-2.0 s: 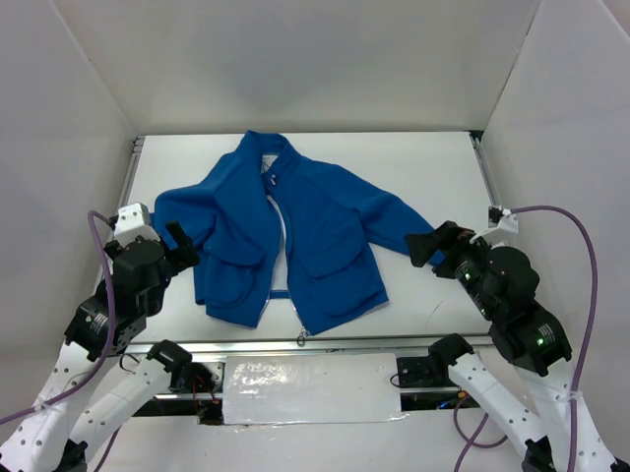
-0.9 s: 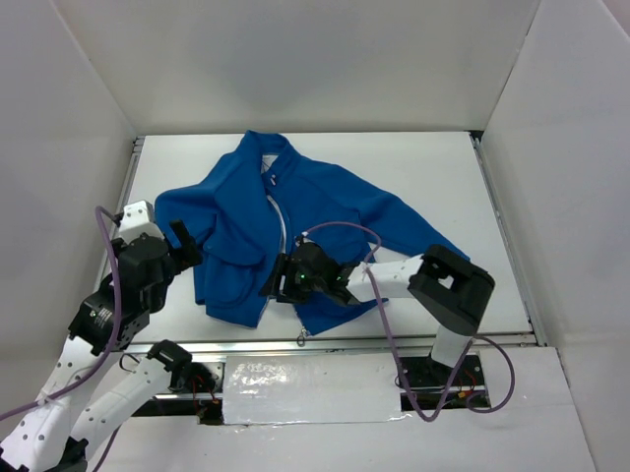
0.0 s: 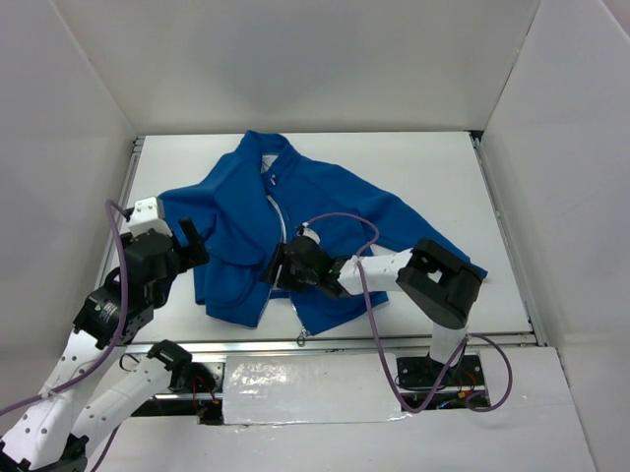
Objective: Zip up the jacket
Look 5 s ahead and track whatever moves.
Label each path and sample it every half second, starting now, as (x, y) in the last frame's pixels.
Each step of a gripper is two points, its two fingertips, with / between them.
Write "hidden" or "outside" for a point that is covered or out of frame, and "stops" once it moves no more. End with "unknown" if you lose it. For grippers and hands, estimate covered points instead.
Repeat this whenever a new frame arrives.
left gripper: (160, 214)/(184, 219) (162, 214)/(186, 218) (179, 228)/(202, 229) (225, 251)/(252, 278) (222, 253)/(255, 282) (217, 253)/(251, 281) (228, 257)/(257, 288) (239, 258)/(266, 293) (247, 254)/(274, 287) (255, 260)/(281, 293) (256, 263)/(281, 294)
right gripper: (262, 278)/(277, 288) (258, 275)/(269, 281) (267, 275)/(271, 278) (262, 265)/(268, 268) (269, 286)/(275, 292) (265, 296)/(270, 300) (272, 277)/(274, 281) (277, 265)/(278, 269) stops

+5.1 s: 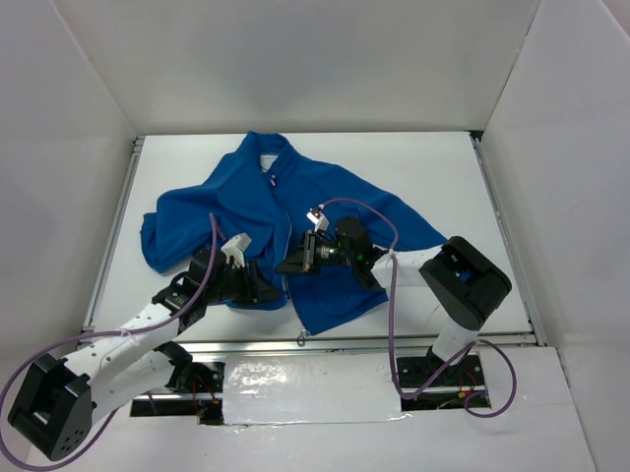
left gripper: (256, 264)/(281, 294) (271, 287)/(278, 296) (263, 291)/(266, 294) (252, 286)/(254, 290) (249, 284)/(251, 288) (250, 284)/(252, 288) (260, 278)/(261, 282) (271, 263)/(271, 267) (281, 269)/(281, 273) (279, 270)/(279, 274) (261, 260)/(261, 264)
right gripper: (275, 268)/(276, 272) (271, 265)/(278, 272) (287, 279)/(303, 283) (298, 298)/(314, 312) (299, 306)/(312, 323) (301, 313)/(310, 324) (300, 301)/(304, 305) (305, 278)/(307, 282) (305, 272)/(306, 276) (307, 269)/(308, 273) (307, 250)/(307, 254)

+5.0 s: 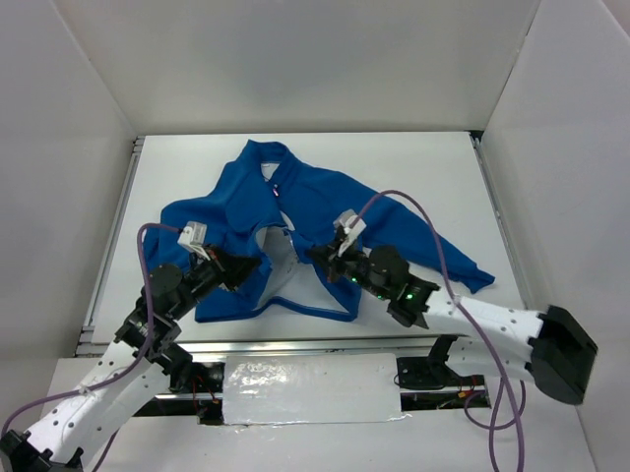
left gripper: (261, 260)/(261, 264) (254, 261)/(254, 264) (259, 262)/(259, 265) (273, 267)/(273, 271) (275, 272)/(275, 276) (276, 274)/(276, 278) stops
right gripper: (306, 251)/(307, 255) (323, 240)/(322, 244) (315, 248)/(315, 252) (308, 259)/(308, 263) (299, 271)/(300, 275) stops

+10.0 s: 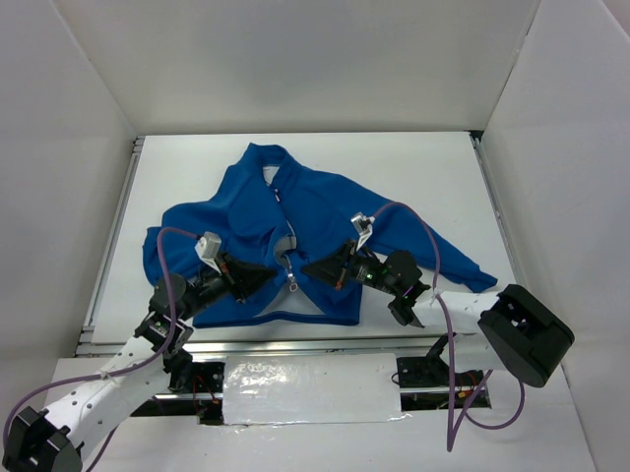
left gripper: (278, 270)/(278, 274) (278, 270)/(278, 274) (278, 270)/(278, 274) (278, 271)/(278, 275) (279, 271)/(279, 275) (279, 271)/(279, 275) (280, 273)/(280, 277) (285, 281)/(285, 285) (287, 284)/(287, 288) stops
right gripper: (301, 268)/(302, 272) (301, 268)/(302, 272) (301, 268)/(302, 272) (301, 268)/(302, 272) (302, 266)/(303, 270) (302, 266)/(303, 270) (300, 264)/(301, 268) (298, 262)/(299, 266) (297, 266)/(298, 270) (300, 254)/(310, 264) (307, 278)/(317, 288)

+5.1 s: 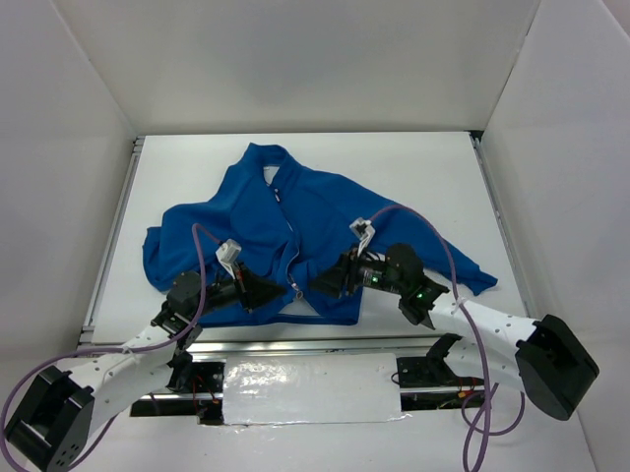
right gripper: (308, 281)/(318, 291) (300, 297)/(311, 306) (293, 299)/(301, 306) (293, 298)/(296, 302) (292, 294)/(293, 298) (288, 288)/(289, 292) (286, 284)/(287, 288) (291, 284)/(292, 287) (292, 280)/(293, 283) (289, 273)/(290, 276) (291, 266)/(292, 269)

